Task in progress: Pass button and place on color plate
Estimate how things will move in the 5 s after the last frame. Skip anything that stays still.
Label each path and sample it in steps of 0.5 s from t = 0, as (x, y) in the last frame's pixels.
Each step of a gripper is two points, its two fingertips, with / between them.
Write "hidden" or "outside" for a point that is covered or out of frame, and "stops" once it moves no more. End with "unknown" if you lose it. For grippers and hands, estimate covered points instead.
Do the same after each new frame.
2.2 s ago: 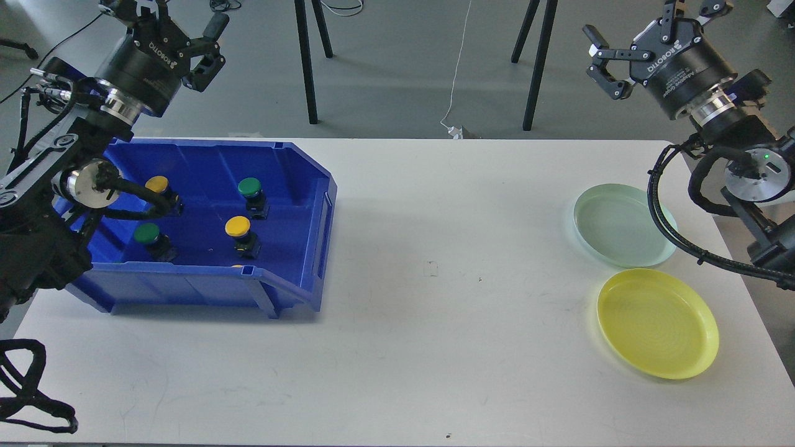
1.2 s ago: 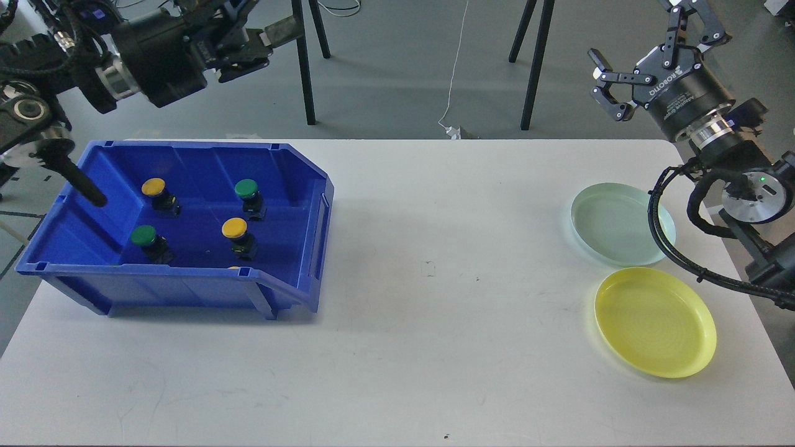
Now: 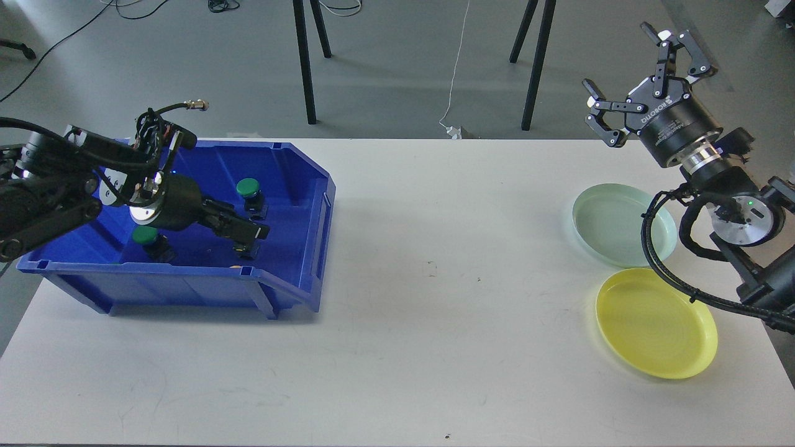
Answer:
yellow push button: (240, 237) (244, 237) (246, 239) (288, 201) (365, 127) (414, 87) (417, 94) (419, 96) (418, 94) (474, 59) (645, 94)
robot's left gripper: (262, 236)/(226, 219) (258, 242)/(225, 227) (248, 248)/(240, 245) (243, 178)/(242, 177) (381, 37)/(381, 40) (410, 95)/(410, 98) (413, 100)/(413, 103) (414, 100)/(414, 103) (414, 98)/(414, 101) (409, 73)/(409, 115) (241, 23)/(227, 55)
robot's right gripper: (642, 21)/(586, 74) (643, 26)/(587, 78) (648, 32)/(591, 83) (653, 38)/(596, 88) outside/(608, 46) (541, 70)/(509, 119) (460, 63)/(435, 113) (442, 59)/(426, 94) (411, 77)/(411, 78) (444, 53)/(444, 53) (684, 58)/(684, 58)

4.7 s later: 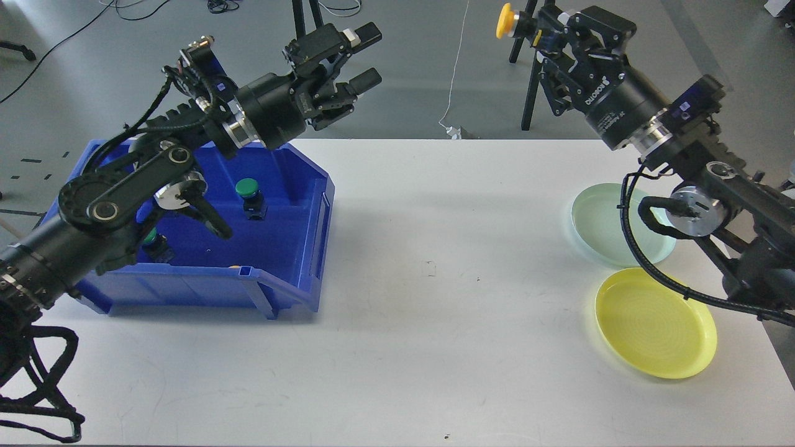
yellow push button: (528, 27) (756, 157) (764, 289) (718, 303) (641, 324) (633, 324) (629, 324) (629, 324) (629, 324) hidden hidden
green push button: (153, 243) (153, 243) (153, 243) (153, 243) (153, 242) hidden hidden (425, 106) (425, 106) (424, 106) (418, 112)
robot's left gripper: (375, 40)/(376, 84) (185, 123)/(142, 109) (169, 243)/(131, 217) (155, 252)/(129, 236) (145, 246)/(141, 244) (176, 104)/(172, 103) (378, 31)/(377, 36) (416, 119)/(415, 124) stops
robot's right gripper: (541, 14)/(541, 14) (780, 156)/(780, 156) (764, 276)/(764, 276) (719, 277)/(736, 291) (717, 261)/(745, 285) (756, 87)/(759, 125) (597, 37)/(575, 84) (514, 91)/(492, 135) (473, 79)/(455, 123) (414, 80)/(406, 108) (401, 109)/(401, 109)

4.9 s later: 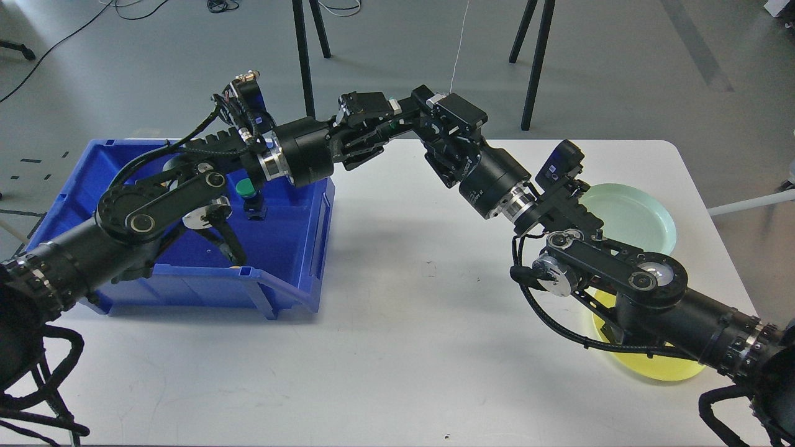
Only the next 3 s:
green push button: (420, 110) (411, 120) (546, 77) (670, 179) (646, 211) (623, 238) (615, 246)
robot's left gripper: (417, 121)/(416, 126) (415, 98)/(408, 133) (306, 7)/(315, 56) outside/(219, 34) outside/(231, 37) outside/(241, 50) (239, 10)/(265, 63)
robot's right gripper: (401, 108)/(401, 108) (409, 106)/(409, 106) (558, 65)/(558, 65) (679, 177)/(679, 177) (633, 209)/(641, 220) (637, 196)/(655, 221) outside/(653, 44)

